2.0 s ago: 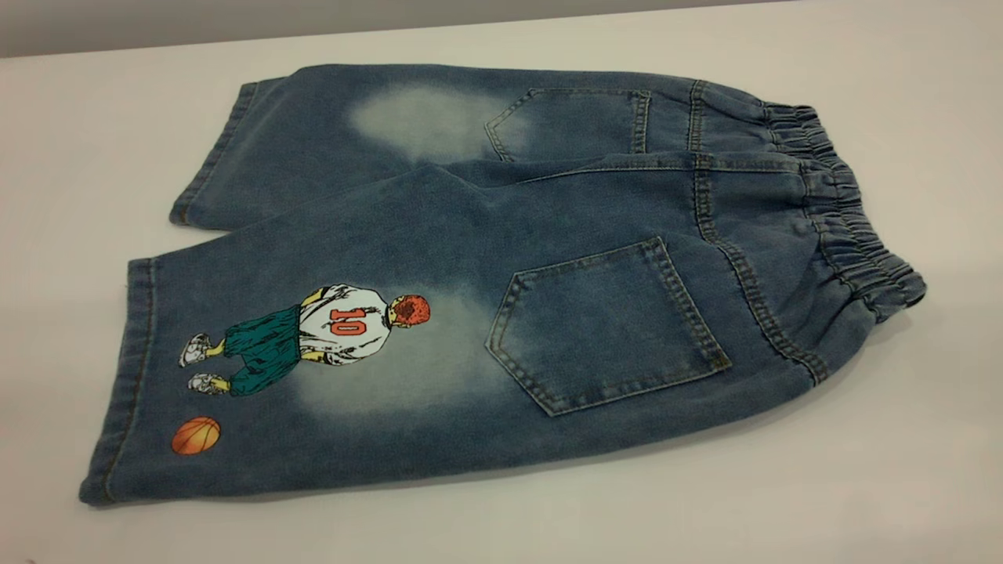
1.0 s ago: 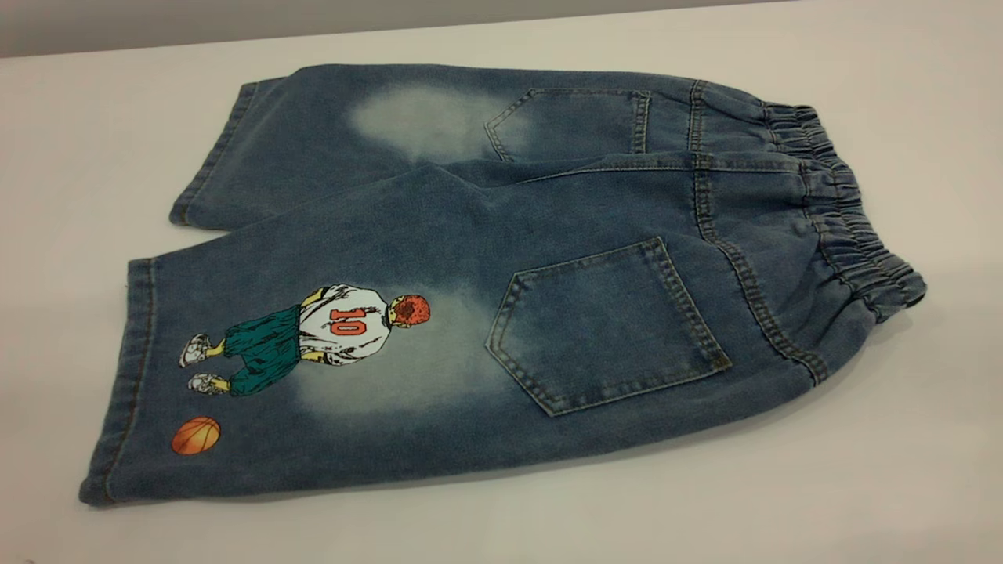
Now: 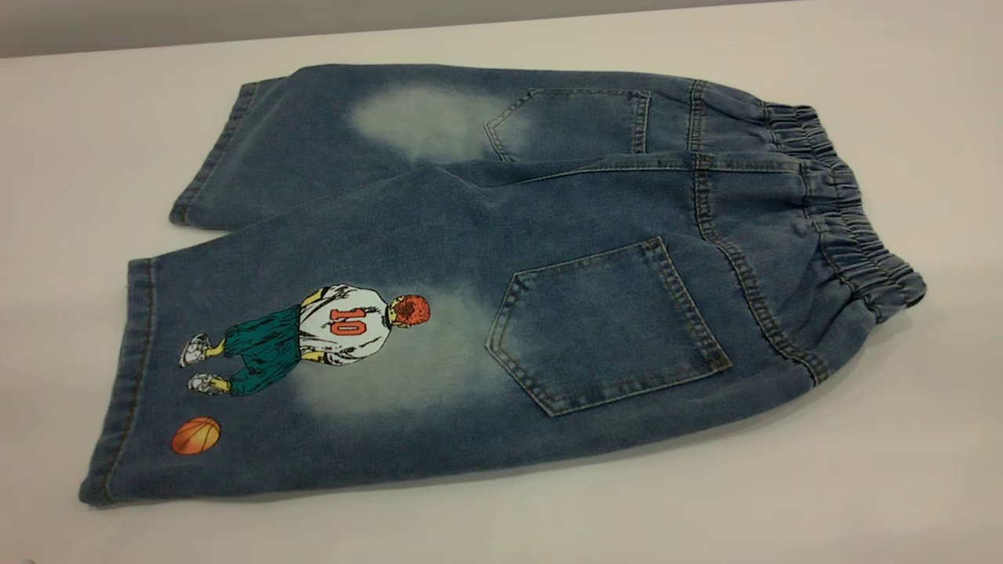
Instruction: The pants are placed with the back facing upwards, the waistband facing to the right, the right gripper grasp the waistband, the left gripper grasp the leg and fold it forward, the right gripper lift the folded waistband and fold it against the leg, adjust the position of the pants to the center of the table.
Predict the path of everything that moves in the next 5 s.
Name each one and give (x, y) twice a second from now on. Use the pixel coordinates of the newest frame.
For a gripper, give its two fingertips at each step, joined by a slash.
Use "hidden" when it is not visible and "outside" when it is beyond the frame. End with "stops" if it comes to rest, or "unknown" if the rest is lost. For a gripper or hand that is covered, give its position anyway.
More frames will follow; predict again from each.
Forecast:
robot's right gripper: outside outside outside outside outside outside/(808, 30) (753, 128)/(798, 175) (843, 95)/(872, 157) (828, 180)/(859, 234) (877, 220)/(922, 266) (887, 233)/(929, 283)

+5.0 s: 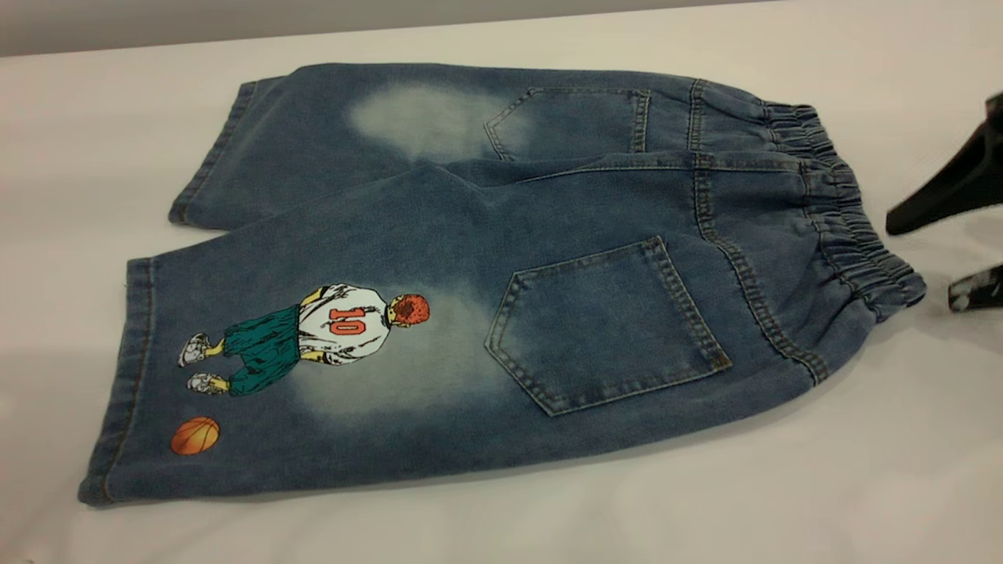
robot's left gripper: outside outside outside outside (26, 274)/(100, 256) (31, 383)/(106, 374) (59, 471)/(133, 463) (77, 482)/(149, 473) (85, 475)/(157, 464) stops
robot's right gripper: (886, 240)/(927, 290) (839, 243)/(866, 298) (846, 267)/(858, 291) (851, 277)/(853, 281) stops

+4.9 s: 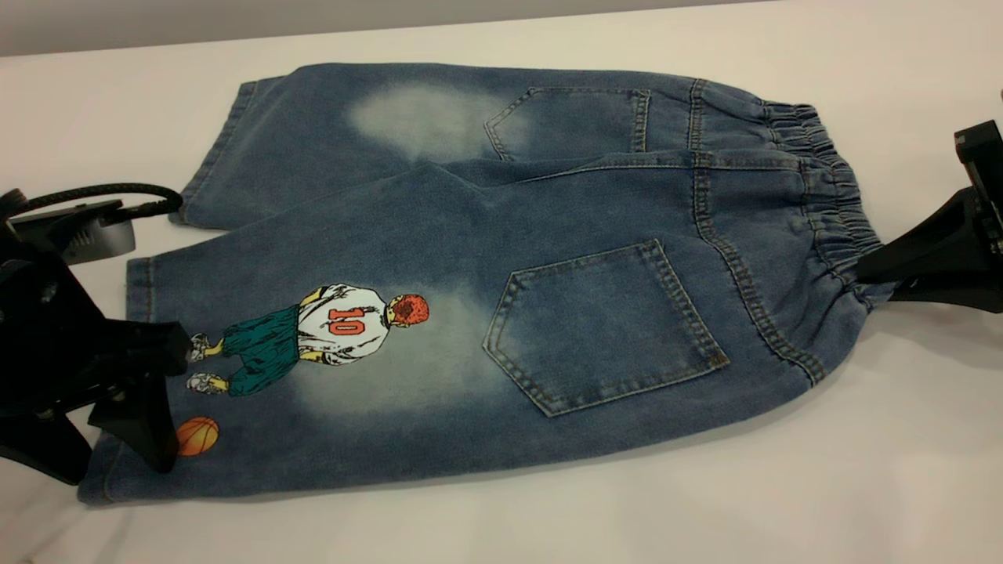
blue denim pants: (495, 276) (495, 276) (495, 270) (492, 253) (489, 191) (480, 153) (482, 135) (482, 120) (484, 104) (484, 98) (491, 98)
robot's left gripper: (91, 475)/(162, 464) (104, 492)/(149, 486) (128, 444)/(141, 443) (105, 345)/(116, 344) (122, 235)/(132, 234) (158, 106)/(167, 104) (187, 61)/(195, 59) (249, 56)/(256, 54) (285, 25)/(292, 23) (293, 20)/(300, 19) (289, 16)/(296, 15)
robot's right gripper: (850, 277)/(852, 280) (848, 272)/(850, 276) (848, 272)/(850, 275) (846, 242)/(847, 246) (879, 118)/(880, 121) (855, 45)/(857, 48) (871, 2)/(873, 5) (845, 33)/(846, 36) (842, 6)/(844, 8) (832, 13)/(833, 16) outside/(854, 37)

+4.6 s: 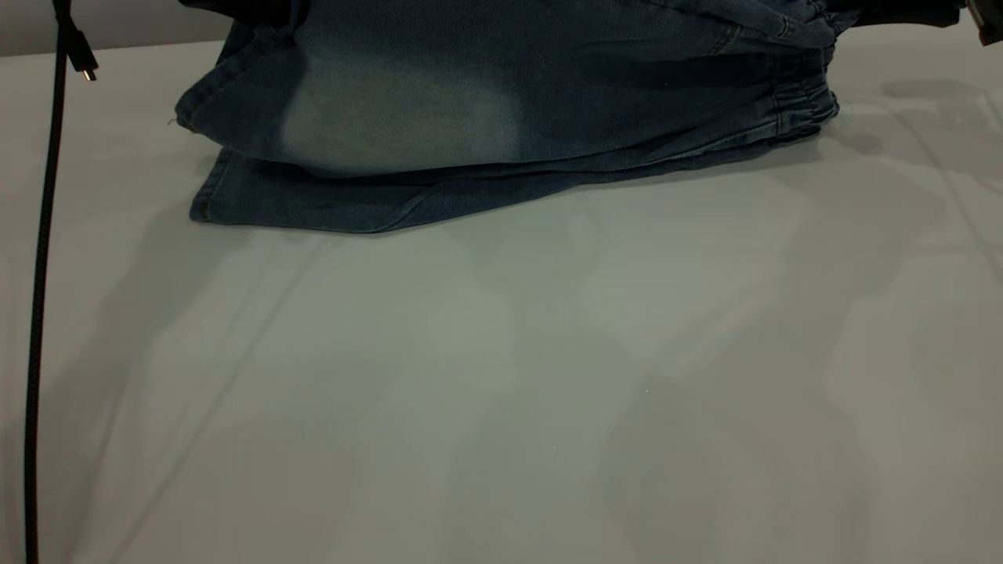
blue denim pants: (484, 97) (493, 99) (501, 100) (496, 99) (507, 99) (508, 123) (508, 216) stops
robot's left gripper: (293, 20)/(300, 19) (288, 13)/(295, 12) (296, 53)/(302, 52) (283, 33)/(290, 32) (263, 40)/(299, 39) (250, 12)/(307, 10) (248, 47)/(305, 45) (243, 76)/(301, 74) (244, 74)/(301, 72) (242, 85)/(299, 83) (259, 158)/(319, 150)
robot's right gripper: (831, 11)/(835, 17) outside/(857, 39) outside/(860, 39) outside/(859, 41) (825, 0)/(858, 42) outside/(854, 42) outside/(843, 37) outside/(886, 28) (865, 94)/(910, 129) (834, 80)/(860, 107) (846, 93)/(848, 95)

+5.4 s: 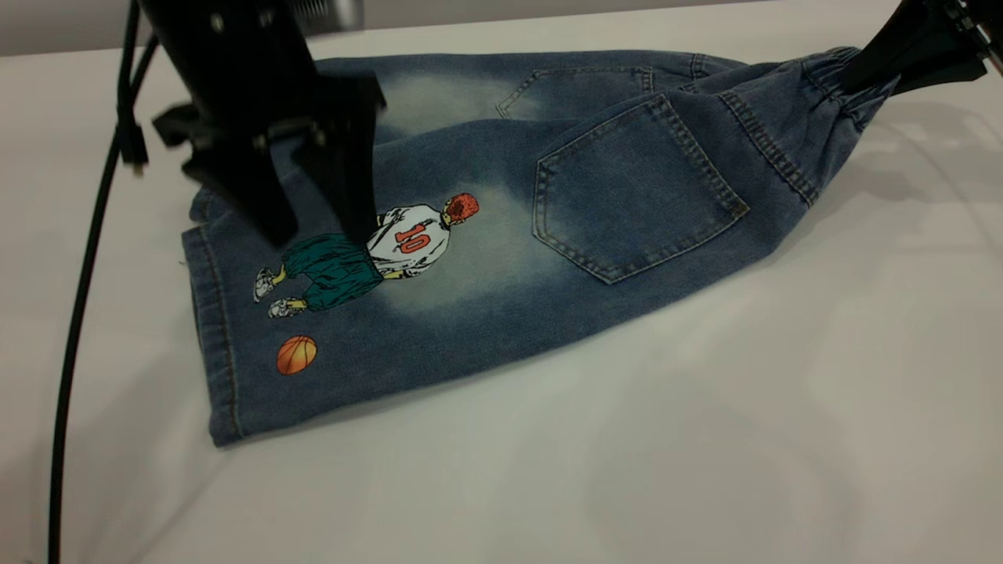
blue denim pants: (508, 216) (508, 216) (508, 216) (508, 216) (508, 216) (508, 217) (508, 217) (508, 200) (510, 163) (511, 127) (496, 117)
robot's left gripper: (303, 246)/(367, 243) (241, 389)/(309, 392) (229, 369)/(297, 374) (215, 396)/(283, 402) (218, 409)/(281, 414) (223, 412)/(277, 417) (218, 437)/(269, 441) (253, 384)/(262, 385) (251, 203)/(260, 203) (271, 111)/(280, 111) outside
robot's right gripper: (846, 93)/(848, 95) (846, 93)/(848, 95) (846, 93)/(848, 95) (846, 92)/(848, 94) (845, 92)/(848, 94) (845, 91)/(847, 94) (844, 91)/(847, 93) (844, 91)/(847, 94) (853, 39)/(855, 41) outside outside

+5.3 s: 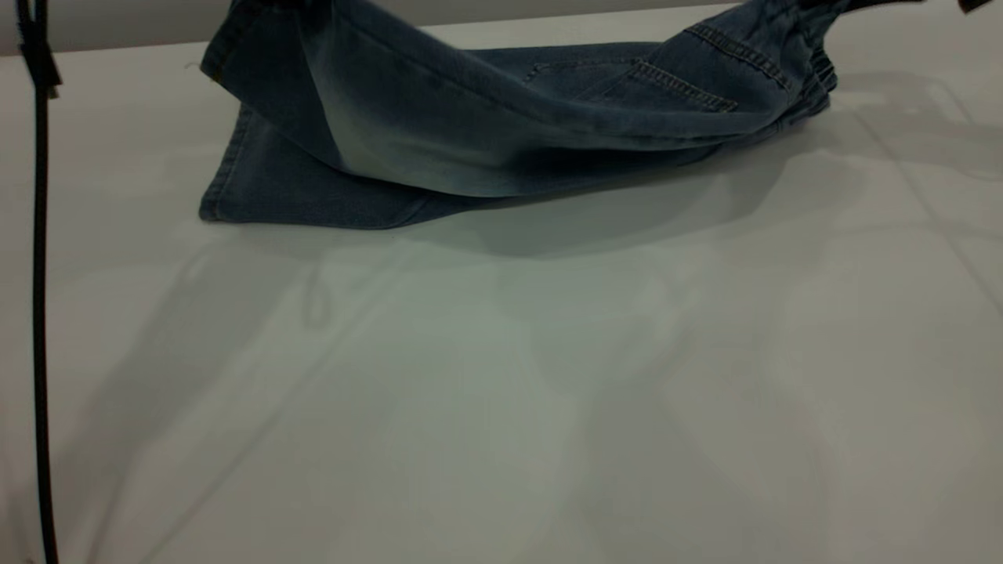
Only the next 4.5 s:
blue denim pants: (486, 114) (491, 99) (490, 97) (487, 95) (484, 93) (483, 97) (486, 103) stops
robot's left gripper: outside outside (285, 9)/(292, 9) (259, 47)/(267, 47) outside (269, 33)/(286, 33) (253, 32)/(315, 33) outside (292, 14)/(350, 15) (293, 12)/(352, 12)
robot's right gripper: (805, 10)/(807, 12) (807, 16)/(809, 18) (772, 39)/(774, 41) (768, 28)/(778, 38) outside outside outside/(800, 19) (783, 66)/(826, 106) (745, 74)/(776, 116) (754, 60)/(785, 99)

